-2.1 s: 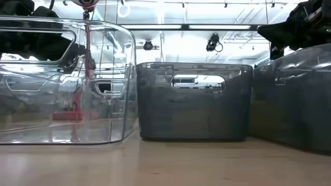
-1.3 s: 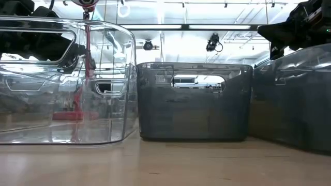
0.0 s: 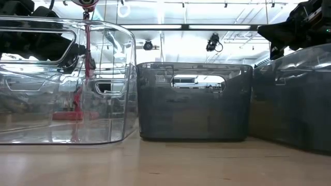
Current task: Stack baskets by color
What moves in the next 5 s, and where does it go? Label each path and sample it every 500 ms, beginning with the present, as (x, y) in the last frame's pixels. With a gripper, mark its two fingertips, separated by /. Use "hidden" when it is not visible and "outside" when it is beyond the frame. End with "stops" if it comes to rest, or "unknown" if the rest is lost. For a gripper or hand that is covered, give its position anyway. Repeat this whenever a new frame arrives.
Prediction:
yellow slotted basket: (247, 114) (247, 114) (247, 114) (247, 114) (247, 114) (247, 114) (247, 114) (247, 114) (247, 114) (245, 107) (242, 95)
robot's right gripper: (257, 30)/(256, 31) (257, 19)/(257, 20) (257, 20)/(256, 20) (245, 43)/(245, 43) (232, 58)/(232, 59) (227, 73)/(227, 75) (229, 89)/(229, 90) (238, 100)/(236, 101) (247, 114)/(244, 114) (250, 117)/(249, 117) (253, 98)/(253, 98)

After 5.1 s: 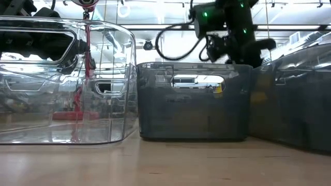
yellow slotted basket: (241, 92) (222, 84) (216, 89) (219, 97) (221, 105) (223, 112) stops
yellow slotted basket: (190, 113) (190, 113) (190, 113) (190, 113) (190, 113) (190, 113) (190, 113) (190, 113) (190, 113) (190, 113) (191, 96)
robot's right gripper: (250, 91)/(250, 91) (227, 86)/(227, 86) (216, 91)/(216, 91) (221, 100)/(221, 100) (219, 96)/(219, 95) (198, 87)/(198, 87) (180, 91)/(180, 91) (183, 104)/(183, 103) (186, 110)/(185, 109) (188, 111)/(188, 111) (191, 100)/(191, 100)

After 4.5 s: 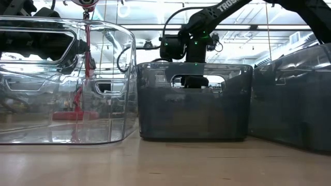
yellow slotted basket: (190, 113) (191, 96) (198, 80) (213, 80) (221, 89) (223, 99) (223, 108) stops
robot's right gripper: (188, 111)/(188, 111) (191, 100)/(191, 100) (194, 73)/(194, 73) (214, 75)/(214, 75) (222, 89)/(222, 89) (223, 96)/(223, 96) (222, 93)/(221, 92) (222, 83)/(222, 83) (214, 71)/(214, 72) (216, 53)/(216, 56) (232, 61)/(229, 65)

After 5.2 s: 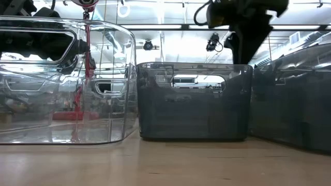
dark gray plastic bin: (303, 99) (303, 99) (302, 100) (297, 100) (293, 64) (294, 24) (312, 44) (318, 63) (318, 88) (318, 95) (315, 97)
robot's right gripper: (241, 69)/(236, 73) (251, 93)/(245, 95) (255, 108)/(252, 108) (255, 101)/(255, 101) (250, 76)/(250, 76) (269, 44)/(269, 44) (301, 58)/(301, 58) (313, 65)/(313, 65) (317, 83)/(313, 85) (316, 90)/(308, 93) (306, 107)/(296, 109)

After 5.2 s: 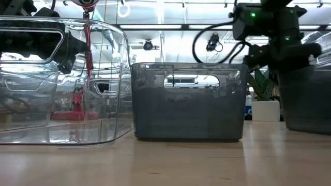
dark gray plastic bin: (314, 97) (302, 97) (292, 93) (290, 94) stops
dark gray plastic bin: (189, 101) (189, 101) (189, 101) (189, 101) (189, 101) (189, 101) (189, 101) (189, 101) (189, 101) (189, 101) (190, 73)
dark gray plastic bin: (314, 105) (302, 104) (292, 104) (290, 104) stops
robot's right gripper: (294, 107)/(289, 108) (260, 103)/(265, 105) (246, 104)/(253, 107) (249, 82)/(253, 85) (212, 68)/(215, 74) (180, 75)/(181, 81) (175, 94)/(175, 97) (176, 97)/(176, 99) (183, 116)/(182, 116) (189, 113)/(189, 113) (196, 91)/(196, 91)

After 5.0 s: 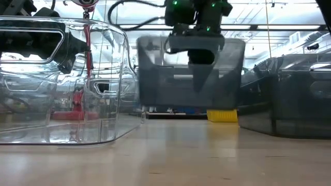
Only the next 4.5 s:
dark gray plastic bin: (190, 73) (204, 25) (247, 20) (273, 30) (285, 45) (287, 52) (283, 63) (282, 71) (282, 75) (282, 75)
robot's right gripper: (196, 91)/(196, 91) (201, 52)/(201, 52) (226, 40)/(226, 41) (257, 55)/(257, 55) (268, 64)/(268, 64) (269, 75)/(269, 75) (270, 84)/(269, 85) (262, 61)/(258, 68) (233, 58)/(231, 61) (221, 54)/(219, 58)

